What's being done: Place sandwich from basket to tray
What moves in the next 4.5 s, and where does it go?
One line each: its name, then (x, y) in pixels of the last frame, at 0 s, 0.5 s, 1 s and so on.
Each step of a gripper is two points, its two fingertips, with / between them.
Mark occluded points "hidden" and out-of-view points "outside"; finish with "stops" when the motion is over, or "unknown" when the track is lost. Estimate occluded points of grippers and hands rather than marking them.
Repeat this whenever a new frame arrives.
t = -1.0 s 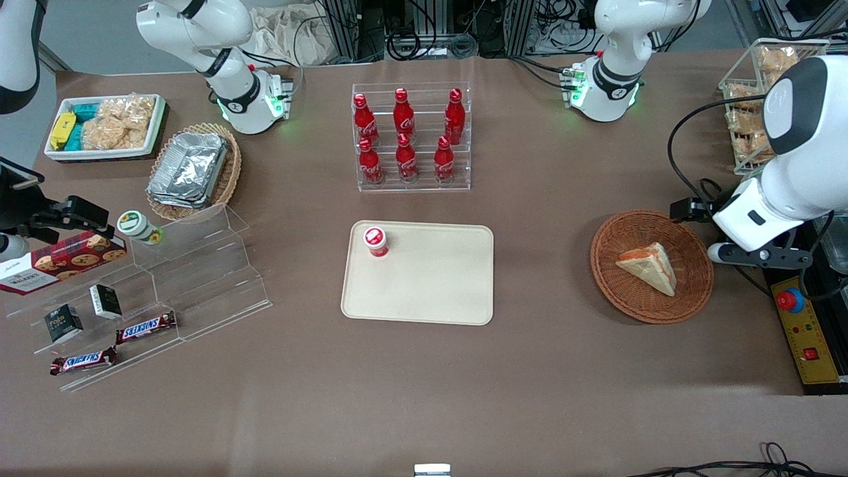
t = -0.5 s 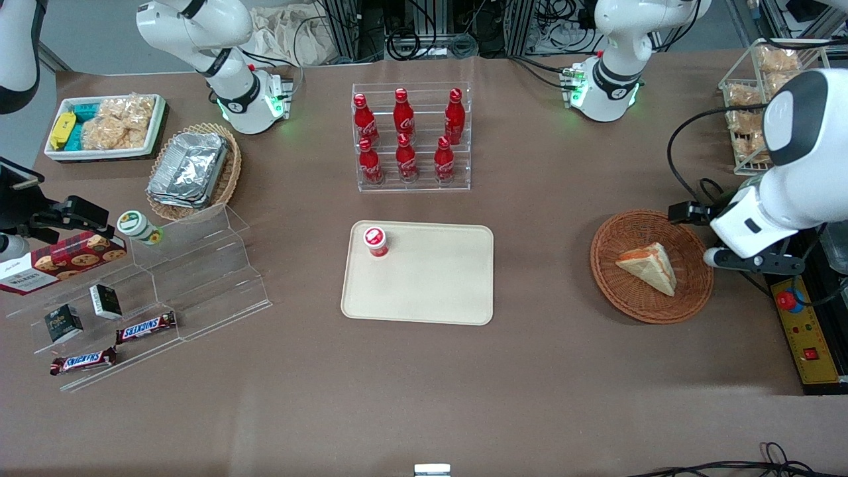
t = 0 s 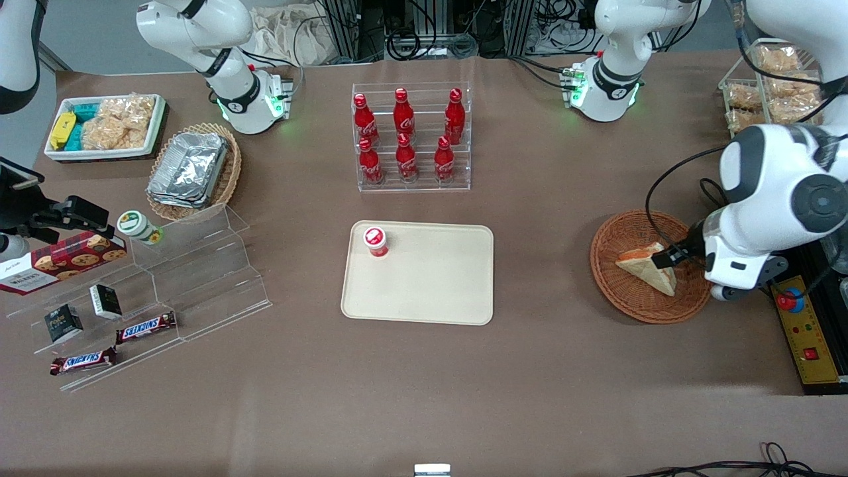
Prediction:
triangular wrapped sandwich: (651, 266) (651, 266) (651, 266) (655, 266) (665, 265) (582, 269) hidden hidden (468, 288) (468, 288)
gripper: (658, 264)/(692, 243) (652, 274)/(675, 249) (645, 275)/(663, 248) (654, 276)/(661, 265) (680, 263)/(686, 257) (588, 261)/(597, 259) (479, 274)/(487, 274) (464, 280)/(476, 279) (475, 281)/(514, 275) (558, 265)/(602, 255)

